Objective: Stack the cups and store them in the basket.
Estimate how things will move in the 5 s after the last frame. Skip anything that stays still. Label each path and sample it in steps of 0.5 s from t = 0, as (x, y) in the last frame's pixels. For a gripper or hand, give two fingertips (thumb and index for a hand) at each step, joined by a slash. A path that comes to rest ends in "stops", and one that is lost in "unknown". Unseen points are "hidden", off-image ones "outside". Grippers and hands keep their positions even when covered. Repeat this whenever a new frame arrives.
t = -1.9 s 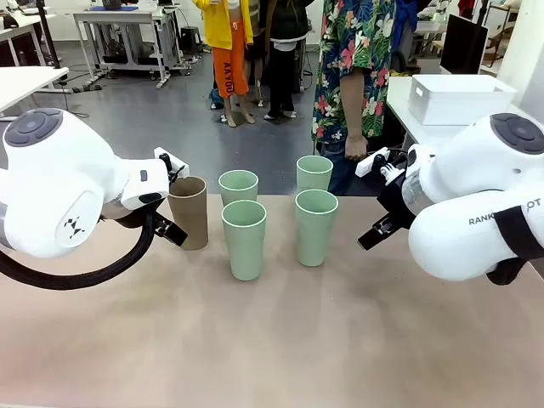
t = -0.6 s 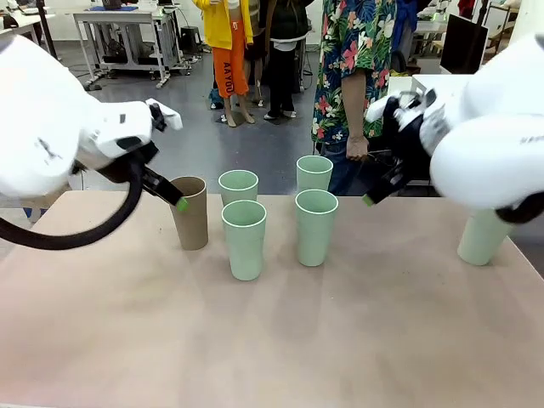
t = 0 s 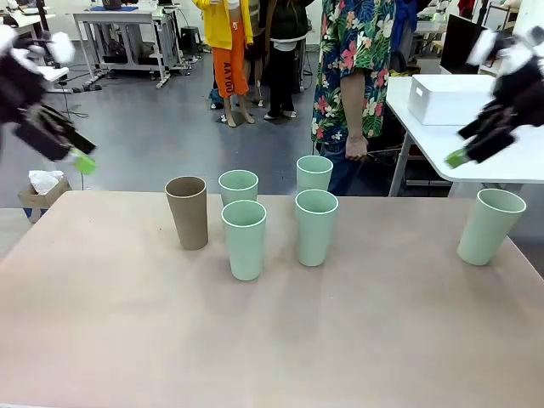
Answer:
hand on the left: (366, 158)/(360, 161) (366, 158)/(360, 160) (366, 158)/(360, 160) (366, 158)/(360, 160) (366, 158)/(360, 160) (364, 157)/(358, 159) (344, 154)/(338, 157) (313, 150)/(305, 153) (285, 161)/(277, 163) (245, 172)/(236, 173) (226, 173)/(218, 176)
hand on the right: outside outside outside outside outside outside outside outside outside (330, 154)/(334, 157) (320, 159)/(324, 163)
robot's left gripper: (97, 172)/(98, 153) (40, 179)/(56, 157) (50, 169)/(64, 147) (56, 184)/(70, 158) (62, 188)/(75, 162) stops
robot's right gripper: (455, 141)/(442, 165) outside/(542, 149) outside outside outside stops

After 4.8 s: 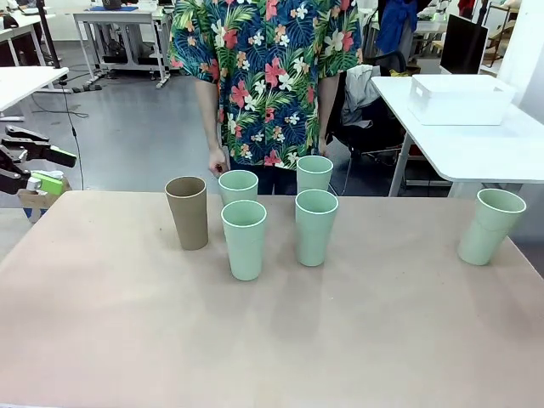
robot's left gripper: (62, 188)/(75, 162) (62, 188)/(75, 162) (62, 188)/(75, 162) (62, 188)/(75, 162) (62, 188)/(75, 162) (62, 188)/(75, 162) (82, 179)/(96, 156) (104, 181)/(119, 159) (130, 212)/(143, 190) (132, 223)/(145, 203) (131, 220)/(144, 201)
robot's right gripper: outside outside outside outside outside outside outside outside (542, 202)/outside (539, 209)/outside (540, 207)/outside

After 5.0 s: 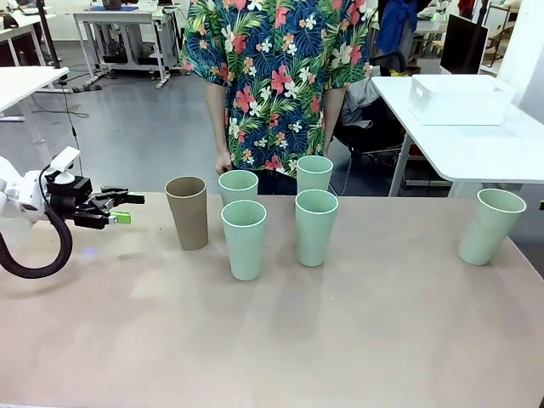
robot's left gripper: (131, 220)/(144, 201) (146, 223)/(158, 203) (157, 225)/(168, 204) (160, 228)/(170, 206) (170, 228)/(178, 207) (175, 226)/(181, 205) (180, 226)/(187, 204) (191, 228)/(198, 206) (200, 230)/(206, 209) (207, 227)/(212, 206) (209, 225)/(214, 206)
robot's right gripper: (540, 207)/outside (521, 209)/(532, 226) (502, 214)/(514, 232) (498, 218)/(512, 235) (493, 218)/(507, 235) (489, 220)/(503, 238) (486, 219)/(500, 237) (482, 220)/(495, 238) (475, 223)/(488, 241) (472, 223)/(485, 242) (470, 224)/(481, 239)

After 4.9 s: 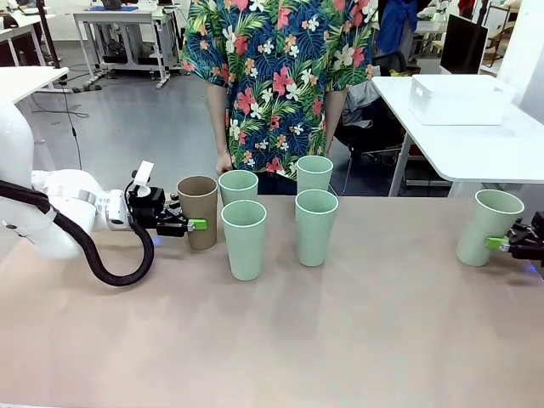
brown cup: (199, 212) (199, 212) (195, 202) (192, 192) (160, 167) (146, 195) (137, 203) stops
green cup: (488, 227) (484, 229) (489, 218) (494, 207) (463, 194) (415, 202) (405, 202) stops
green cup: (240, 205) (240, 205) (240, 205) (240, 205) (240, 205) (240, 205) (240, 205) (240, 205) (240, 205) (240, 205) (230, 177)
green cup: (313, 190) (313, 190) (313, 190) (313, 190) (313, 190) (313, 190) (313, 190) (313, 190) (313, 189) (314, 189) (328, 163)
hand on the left: (231, 172)/(224, 175) (231, 172)/(224, 175) (230, 172)/(223, 176) (230, 173)/(222, 176) (229, 173)/(221, 176) (229, 173)/(221, 176) (229, 173)/(221, 176) (230, 173)/(222, 176) (233, 173)/(223, 178) (244, 173)/(222, 188) (240, 141)/(208, 166)
hand on the right: (325, 163)/(328, 167) (325, 163)/(328, 167) (323, 163)/(327, 167) (322, 162)/(326, 167) (321, 162)/(325, 167) (321, 162)/(325, 167) (321, 162)/(325, 167) (323, 163)/(326, 167) (323, 163)/(328, 169) (312, 160)/(329, 174) (317, 129)/(347, 149)
robot's left gripper: (209, 225)/(214, 205) (213, 221)/(216, 209) (209, 225)/(214, 206) (204, 207)/(208, 188) (172, 181)/(178, 161) (157, 208)/(169, 184) (146, 219)/(159, 195) stops
robot's right gripper: (470, 224)/(481, 240) (467, 227)/(473, 235) (468, 224)/(479, 240) (473, 204)/(486, 222) (440, 190)/(450, 209) (401, 198)/(404, 217) (389, 198)/(392, 217) stops

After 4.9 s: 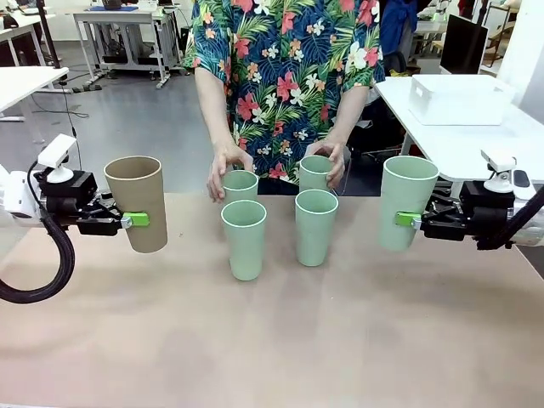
green cup: (240, 205) (193, 67) (141, 94) (127, 140) (133, 176) stops
green cup: (315, 189) (380, 58) (411, 100) (417, 146) (411, 177) stops
green cup: (245, 240) (245, 240) (245, 240) (245, 240) (245, 240) (245, 240) (246, 235) (222, 117) (150, 46) (116, 92) (124, 138)
green cup: (314, 227) (314, 227) (314, 227) (314, 227) (314, 227) (314, 227) (316, 220) (354, 113) (412, 61) (428, 109) (419, 147)
hand on the left: (252, 173)/(221, 196) (189, 16)/(156, 44) (163, 57)/(104, 70) (157, 110)/(89, 120) (174, 125)/(102, 132) (235, 155)/(169, 176) (266, 195)/(222, 222) (236, 79)/(194, 106) (174, 9)/(110, 22) (149, 60)/(71, 61) (160, 102)/(73, 114)
hand on the right: (304, 158)/(330, 178) (367, 12)/(416, 36) (387, 63)/(450, 75) (388, 114)/(456, 123) (377, 125)/(456, 130) (324, 156)/(385, 170) (296, 184)/(334, 207) (338, 72)/(385, 95) (387, 19)/(456, 32) (400, 71)/(473, 80) (391, 106)/(464, 121)

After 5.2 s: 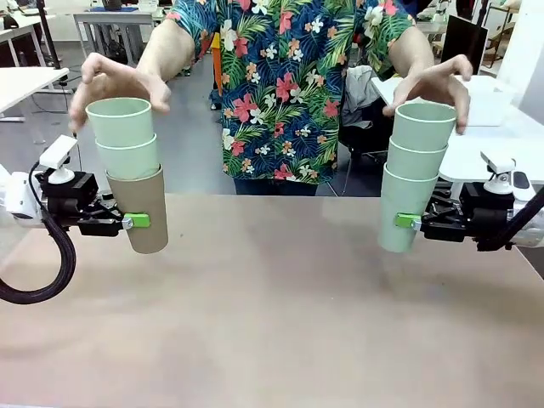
hand on the left: (167, 110)/(73, 130) (231, 145)/(223, 152) (230, 175)/(223, 179) (223, 176)/(216, 179) (219, 177)/(212, 181) (219, 178)/(212, 181) (224, 177)/(216, 180) (228, 175)/(220, 178) (244, 179)/(237, 184) (265, 178)/(258, 184) (291, 171)/(284, 176)
hand on the right: (386, 112)/(462, 130) (379, 150)/(385, 158) (320, 175)/(325, 178) (316, 167)/(319, 171) (313, 166)/(317, 170) (314, 170)/(318, 174) (315, 173)/(320, 177) (317, 176)/(322, 179) outside outside outside

